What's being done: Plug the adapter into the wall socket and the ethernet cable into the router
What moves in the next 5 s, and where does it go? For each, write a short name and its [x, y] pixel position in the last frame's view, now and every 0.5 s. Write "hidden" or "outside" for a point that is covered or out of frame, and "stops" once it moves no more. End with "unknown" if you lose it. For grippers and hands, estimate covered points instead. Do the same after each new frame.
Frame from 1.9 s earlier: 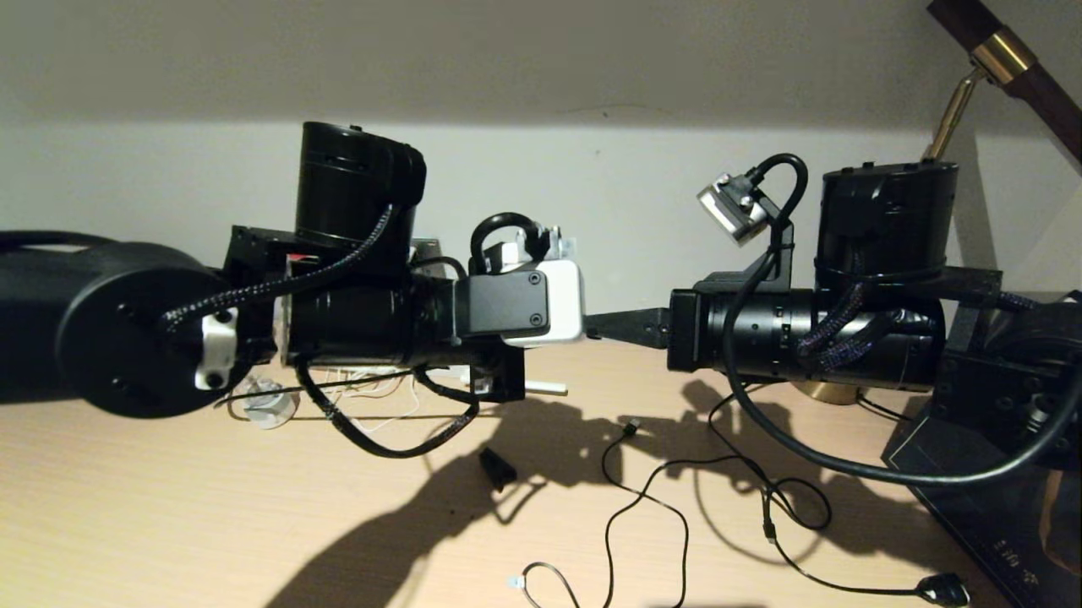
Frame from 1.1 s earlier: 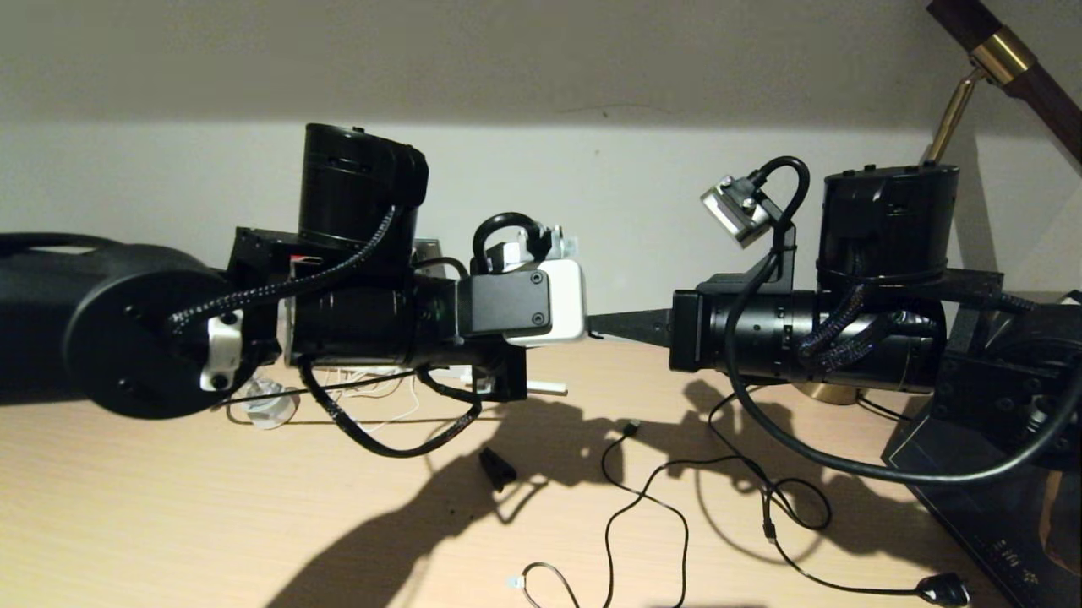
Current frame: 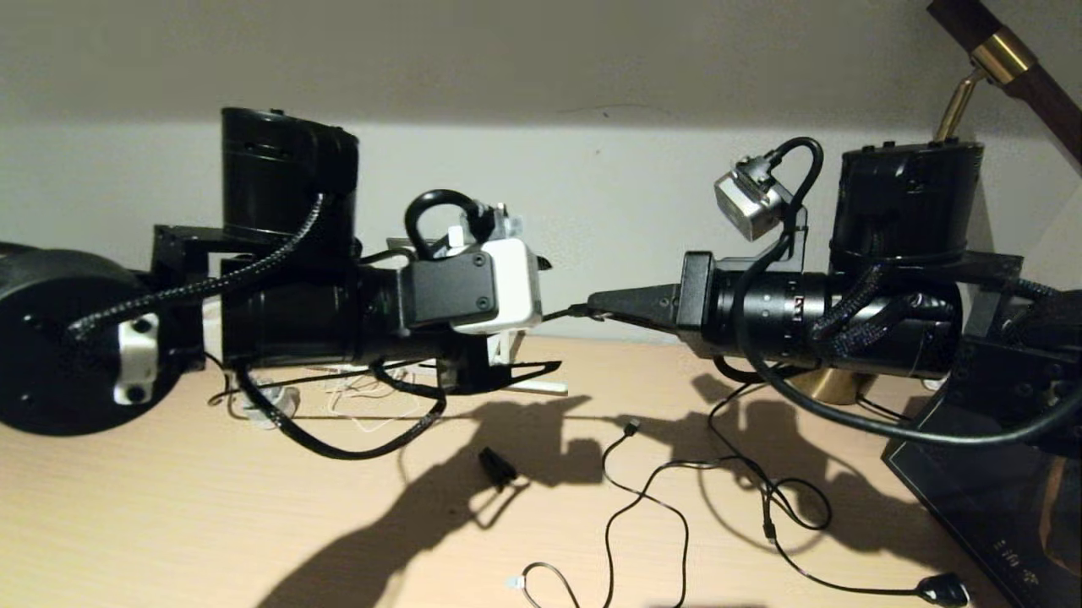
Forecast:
black ethernet cable: [402, 361] [424, 299] [443, 304] stops
robot's left gripper: [513, 308] [523, 258] [568, 258] [588, 233] [575, 230] [567, 226] [568, 230] [571, 233] [574, 240] [577, 244] [581, 247]
robot's right gripper: [617, 304] [637, 231] [660, 232] [664, 231] [674, 223] [678, 223] [675, 221] [666, 228] [661, 232] stops

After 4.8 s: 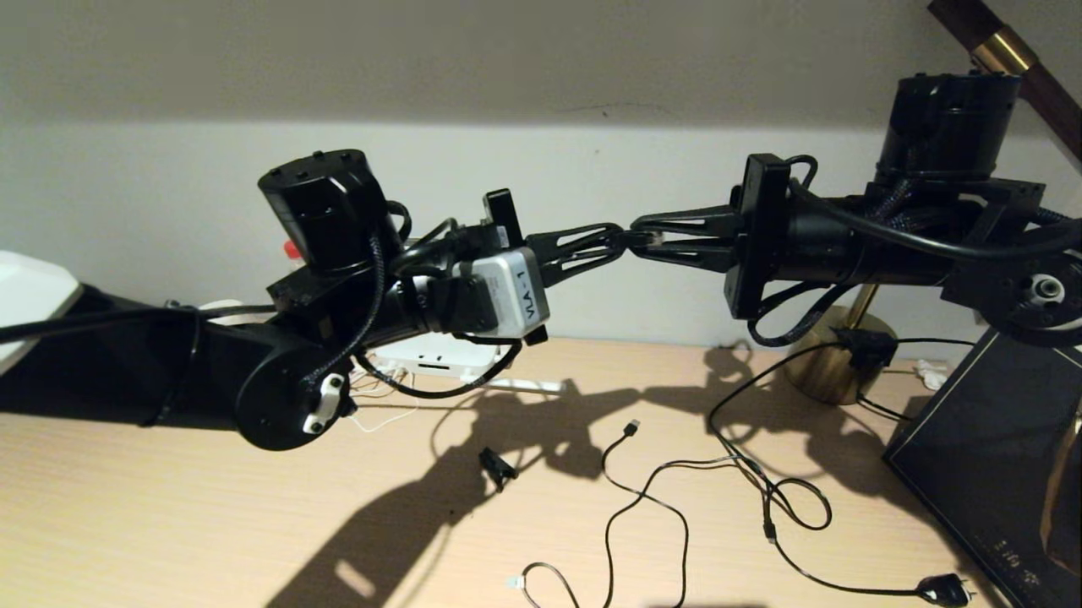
black ethernet cable: [450, 302] [450, 302] [426, 317] [369, 344] [321, 365] [306, 398] [287, 451] [276, 469] [273, 469] [258, 469] [242, 469]
robot's left gripper: [580, 246] [581, 246] [553, 275] [472, 236] [428, 271] [422, 290] [404, 338] [391, 369] [407, 382] [392, 404] [358, 385]
robot's right gripper: [657, 237] [656, 239] [683, 236] [776, 273] [965, 360] outside outside outside outside outside outside

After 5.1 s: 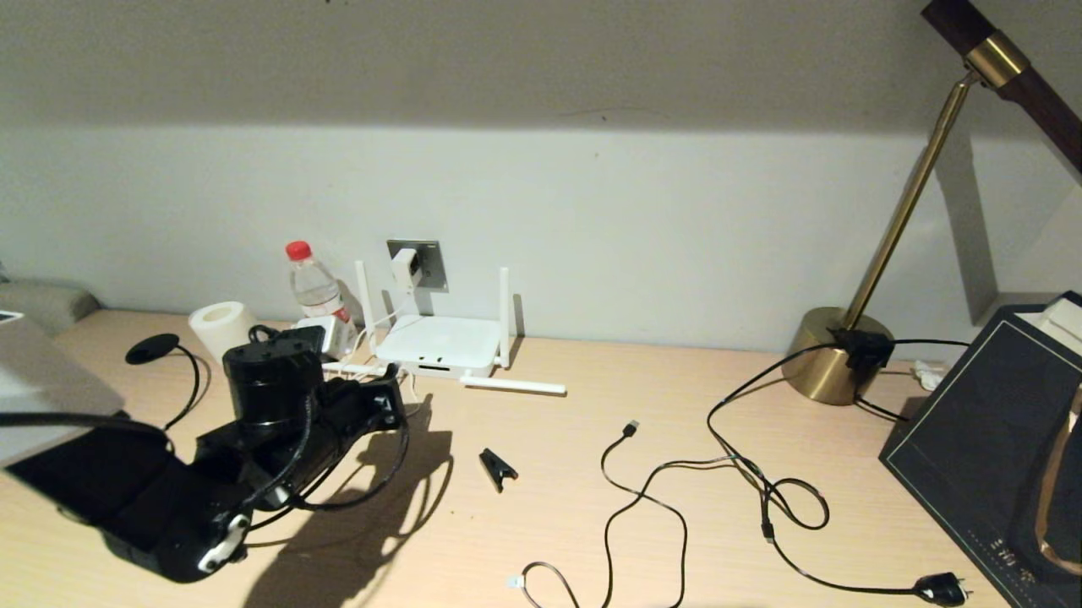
black ethernet cable: [238, 469] [241, 474] [240, 475] [238, 475] [241, 476] [248, 475] [257, 474] stops
robot's left gripper: [362, 382] [387, 380] [386, 383] [380, 389] [382, 391] stops

